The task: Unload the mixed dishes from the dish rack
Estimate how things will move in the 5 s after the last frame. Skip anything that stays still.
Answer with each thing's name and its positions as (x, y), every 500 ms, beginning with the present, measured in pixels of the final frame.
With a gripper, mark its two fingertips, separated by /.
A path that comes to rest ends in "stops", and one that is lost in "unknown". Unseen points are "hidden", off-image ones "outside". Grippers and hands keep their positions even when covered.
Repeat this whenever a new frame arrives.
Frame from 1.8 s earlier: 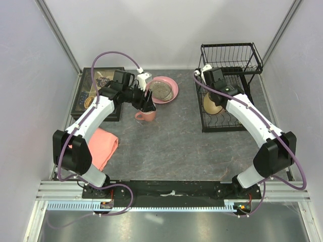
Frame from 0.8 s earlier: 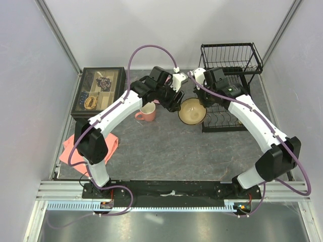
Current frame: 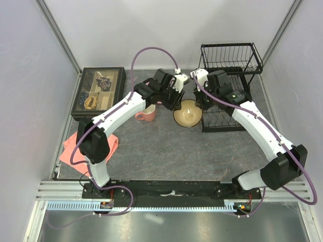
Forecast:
tan bowl with dark rim: (188, 113) (186, 115) (182, 120) (179, 113) (176, 108) stops
robot's left gripper: (178, 106)/(180, 108) (179, 108)/(179, 108) (175, 114)/(175, 114) (173, 100)/(173, 100) (169, 103)/(169, 103) (169, 106)/(169, 106) (169, 106)/(169, 106) (168, 105)/(170, 106) (166, 103)/(171, 107) (165, 94)/(172, 99) (160, 99)/(168, 105)
robot's right gripper: (196, 104)/(197, 103) (195, 104)/(198, 102) (195, 102)/(203, 96) (196, 102)/(206, 96) (197, 102)/(206, 96) (198, 103)/(207, 97) (198, 104)/(208, 98) (200, 103)/(210, 97) (203, 102)/(214, 96) (217, 98)/(229, 93) (235, 104)/(246, 99)

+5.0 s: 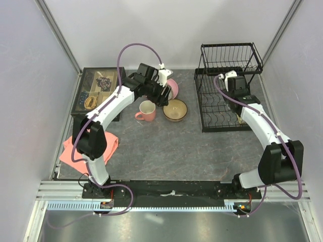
small flower-patterned dish: (243, 116) (243, 116) (243, 116) (243, 116) (243, 116) (244, 116) hidden hidden hidden hidden (212, 105)
robot's left gripper: (160, 98)/(168, 104) (158, 104)/(165, 110) (156, 104)/(163, 110) (156, 105)/(163, 110) (156, 105)/(163, 111) (155, 105)/(163, 111) (155, 106)/(162, 112) (155, 106)/(161, 112) (155, 106)/(162, 112) (158, 104)/(165, 109) (164, 102)/(171, 106)
robot's right gripper: (234, 104)/(246, 99) (242, 107)/(250, 103) (246, 112)/(253, 109) (248, 114)/(252, 112) (251, 110)/(252, 110) (253, 110)/(253, 109) (255, 108)/(256, 108) (255, 104)/(255, 104) (254, 96)/(255, 96) (242, 96)/(242, 96) (222, 96)/(222, 96)

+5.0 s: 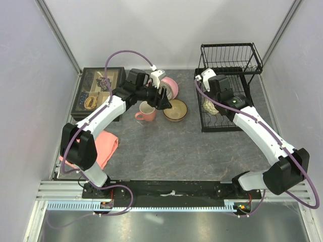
small flower-patterned dish: (212, 105) (200, 108) (195, 109) (194, 108) (192, 108) (188, 110) (184, 110) (180, 109) (176, 109) stops
robot's left gripper: (165, 102)/(172, 106) (174, 99)/(181, 103) (181, 104)/(190, 109) (183, 105)/(188, 108) (187, 107)/(187, 107) (182, 109)/(182, 109) (172, 100)/(172, 100) (171, 106)/(171, 106) (171, 107)/(171, 107) stops
robot's right gripper: (221, 97)/(221, 96) (205, 100)/(205, 100) (200, 100)/(201, 100) (200, 99)/(200, 99) (198, 100)/(199, 100) (196, 101)/(203, 96) (198, 102)/(205, 97) (199, 103)/(206, 97) stops

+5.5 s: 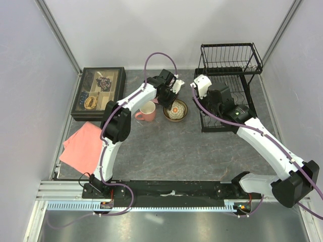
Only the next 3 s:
robot's left gripper: (169, 109)/(171, 110) (170, 109)/(173, 111) (169, 106)/(173, 109) (166, 100)/(171, 105) (144, 88)/(155, 94) (115, 84)/(132, 90) (111, 83)/(128, 88)
robot's right gripper: (200, 105)/(209, 99) (201, 106)/(209, 99) (201, 105)/(210, 99) (202, 105)/(212, 98) (205, 102)/(217, 95) (220, 92)/(239, 89) (231, 87)/(252, 87)

